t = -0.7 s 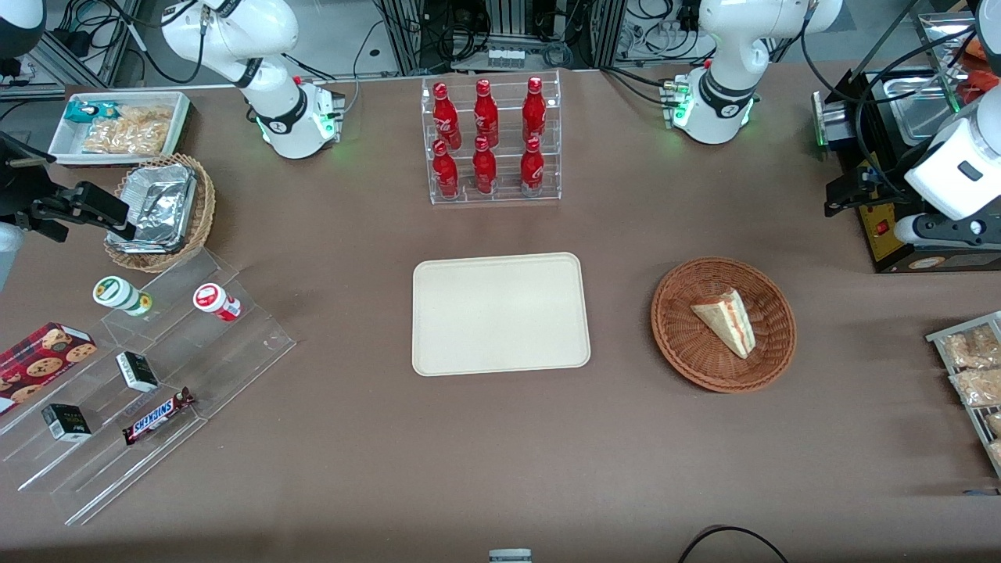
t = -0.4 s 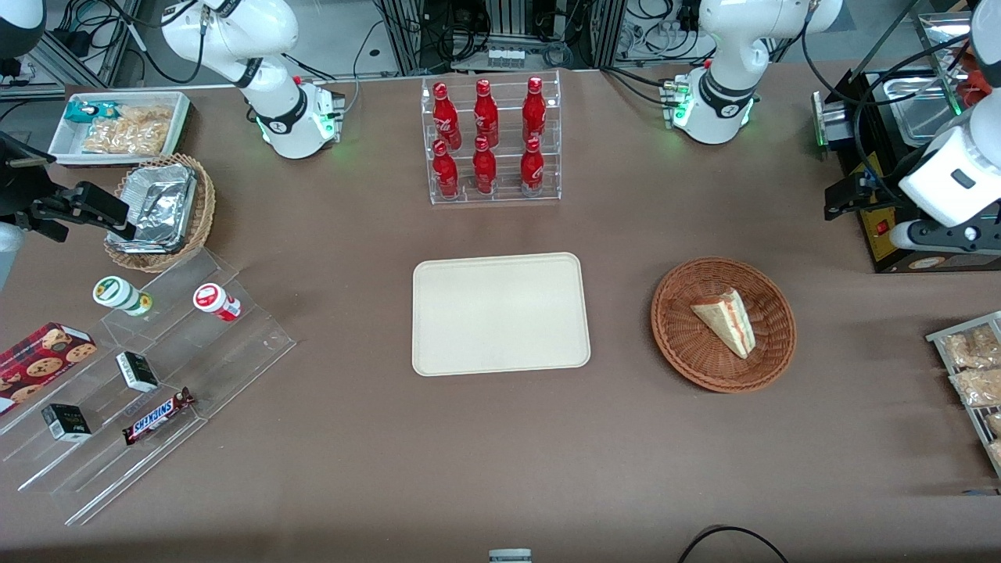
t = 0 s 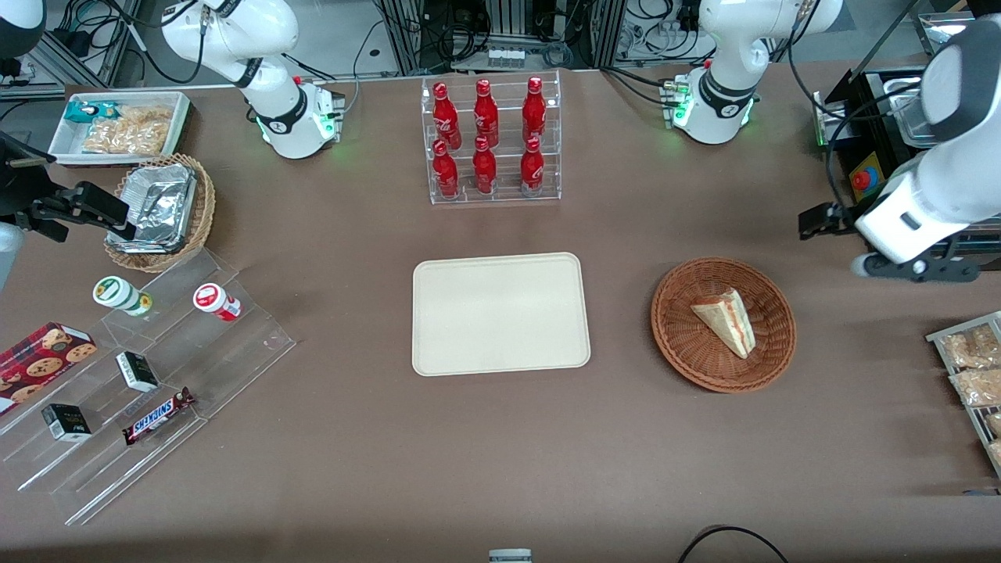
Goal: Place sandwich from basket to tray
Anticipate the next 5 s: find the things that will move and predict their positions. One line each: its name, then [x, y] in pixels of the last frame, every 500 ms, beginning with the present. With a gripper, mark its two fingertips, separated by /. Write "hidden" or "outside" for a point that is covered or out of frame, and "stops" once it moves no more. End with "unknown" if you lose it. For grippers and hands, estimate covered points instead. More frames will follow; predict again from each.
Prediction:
triangular sandwich: [726, 322] [726, 322] [726, 322] [726, 322] [726, 322] [726, 322] [725, 322] [720, 317] [665, 319] [599, 324] [546, 313]
gripper: [805, 233]/[865, 237] [770, 264]/[822, 266] [743, 289]/[791, 284] [719, 304]/[755, 281] [717, 312]/[748, 286] [712, 320]/[742, 294] [719, 315]/[731, 303] [720, 302]/[726, 298] [682, 304]/[689, 302] [594, 307]/[601, 307] [524, 298]/[530, 297]

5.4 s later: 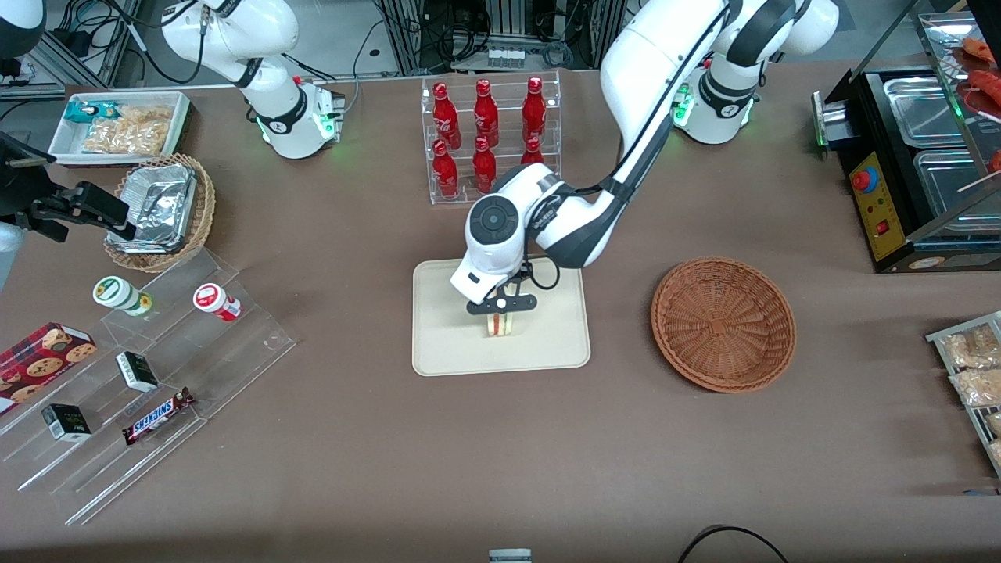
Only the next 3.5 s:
gripper: [496, 286]/[503, 285] [496, 295]/[503, 294] [480, 300]/[517, 295] [510, 304]/[556, 294] [572, 309]/[616, 291] [649, 308]/[698, 292] [702, 283]/[754, 271] [756, 240]/[813, 235]

